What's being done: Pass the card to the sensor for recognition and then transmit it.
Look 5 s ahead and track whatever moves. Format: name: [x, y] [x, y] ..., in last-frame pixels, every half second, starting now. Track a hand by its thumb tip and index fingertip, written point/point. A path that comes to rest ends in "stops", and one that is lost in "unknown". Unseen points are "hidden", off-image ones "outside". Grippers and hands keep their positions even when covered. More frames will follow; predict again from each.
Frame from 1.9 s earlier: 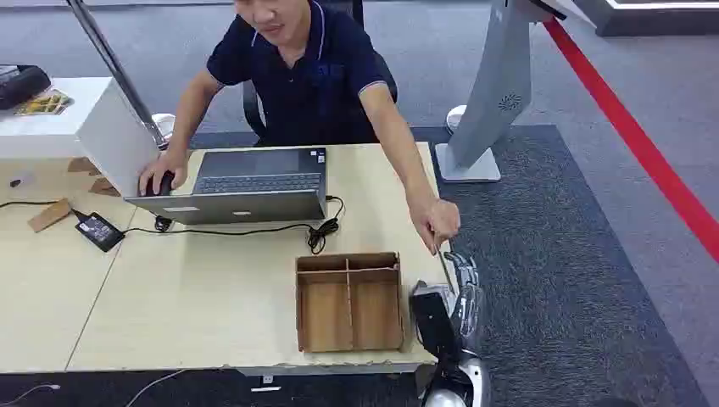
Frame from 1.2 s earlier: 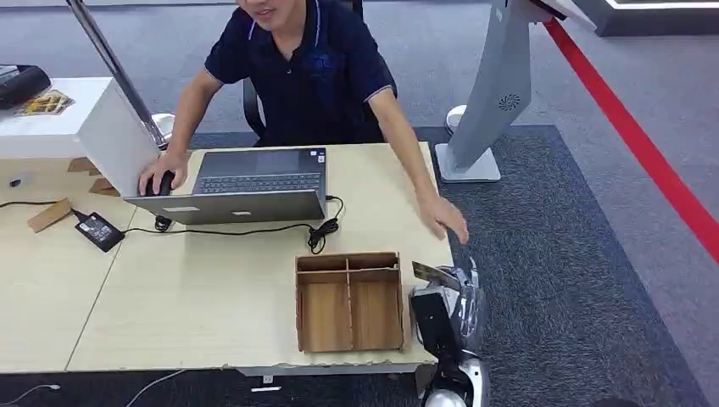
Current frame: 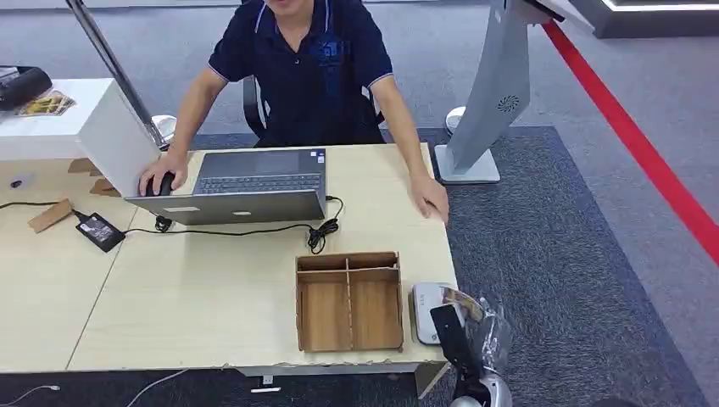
yellow-brown card: [462, 301] [453, 297] [460, 276] [466, 254] [467, 231] [444, 199] [434, 185] [437, 179] stops
robot hand: [458, 307]/[466, 298] [451, 304]/[458, 293] [456, 282]/[461, 271] [461, 261]/[464, 248] [458, 246]/[467, 228] [421, 254]/[470, 218] [398, 276]/[434, 221] [382, 295]/[405, 228] [371, 296]/[399, 227] [364, 291]/[393, 222] [358, 288]/[390, 220]
human hand on the right: [427, 216]/[444, 220] [427, 216]/[444, 220] [418, 224]/[449, 224] [408, 231]/[453, 228] [405, 230]/[456, 225] [423, 196]/[447, 195] [429, 181]/[441, 183] stops

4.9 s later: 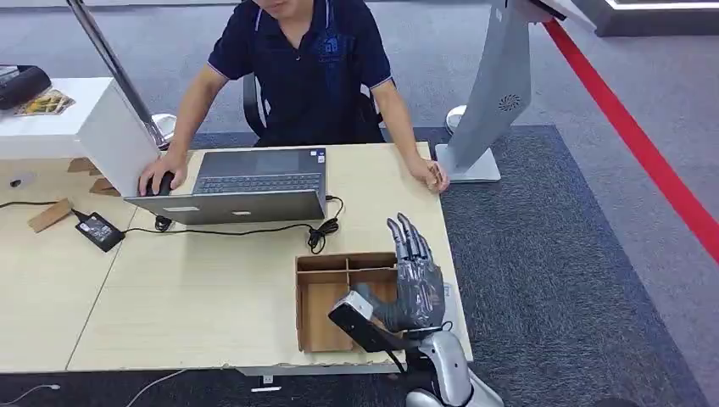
robot hand: [357, 288]/[389, 219] [363, 289]/[397, 223] [373, 284]/[405, 220] [377, 276]/[406, 213] [372, 275]/[400, 212] [367, 279]/[394, 217] [364, 282]/[390, 220] [366, 281]/[387, 223] [368, 280]/[385, 228] [371, 278]/[383, 232] [376, 272]/[381, 247]
human hand on the right: [433, 187]/[440, 182] [428, 181]/[437, 180] [426, 179]/[436, 178] [426, 179]/[436, 178] [431, 188]/[441, 190] [435, 192]/[443, 197] [435, 190]/[444, 195] [433, 185]/[443, 189] [429, 177]/[441, 181] [426, 170]/[438, 172] [425, 168]/[437, 169]

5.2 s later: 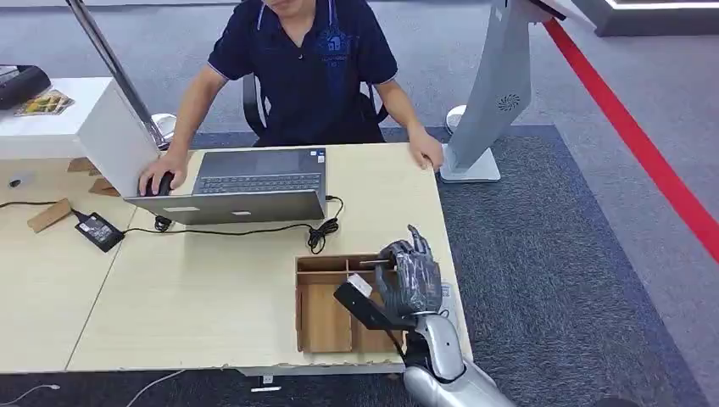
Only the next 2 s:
wooden compartment organizer: [349, 302] [347, 306] [347, 297] [367, 262] [368, 257]
thin white-edged card: [380, 264] [381, 262] [384, 259] [403, 239] hidden
robot hand: [379, 268]/[381, 255] [381, 266]/[381, 254] [386, 262]/[385, 252] [409, 242]/[411, 232] [422, 234]/[425, 226]
human hand on the right: [425, 168]/[437, 170] [425, 168]/[437, 170] [425, 168]/[437, 170] [427, 165]/[439, 166] [434, 153]/[447, 157]

